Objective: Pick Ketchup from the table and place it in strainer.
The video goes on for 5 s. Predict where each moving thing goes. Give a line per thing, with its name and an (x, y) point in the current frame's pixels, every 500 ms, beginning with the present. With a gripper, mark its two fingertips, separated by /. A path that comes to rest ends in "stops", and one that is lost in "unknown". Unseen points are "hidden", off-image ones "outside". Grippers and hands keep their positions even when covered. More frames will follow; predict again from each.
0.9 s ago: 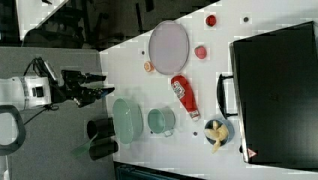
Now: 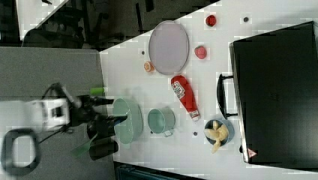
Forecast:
red ketchup bottle: (185, 96) (185, 96) (185, 96) (185, 96) (185, 95) (161, 97) (137, 101) (128, 109) (118, 117) (113, 123) (124, 122)
black two-finger gripper: (114, 101)/(127, 117) (145, 99)/(153, 106) (174, 96)/(178, 95) (182, 94)/(186, 93) (188, 99)/(192, 99) (165, 101)/(169, 102) (140, 105)/(144, 105) (130, 113)/(134, 114) (120, 121)/(124, 122) (113, 127)/(117, 127) (116, 122)/(122, 123)

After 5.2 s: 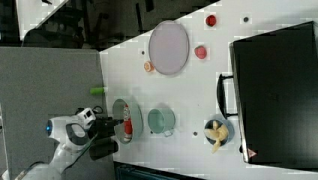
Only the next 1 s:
black two-finger gripper: (118, 120)/(124, 121) (107, 109)/(115, 117) (95, 98)/(106, 113)

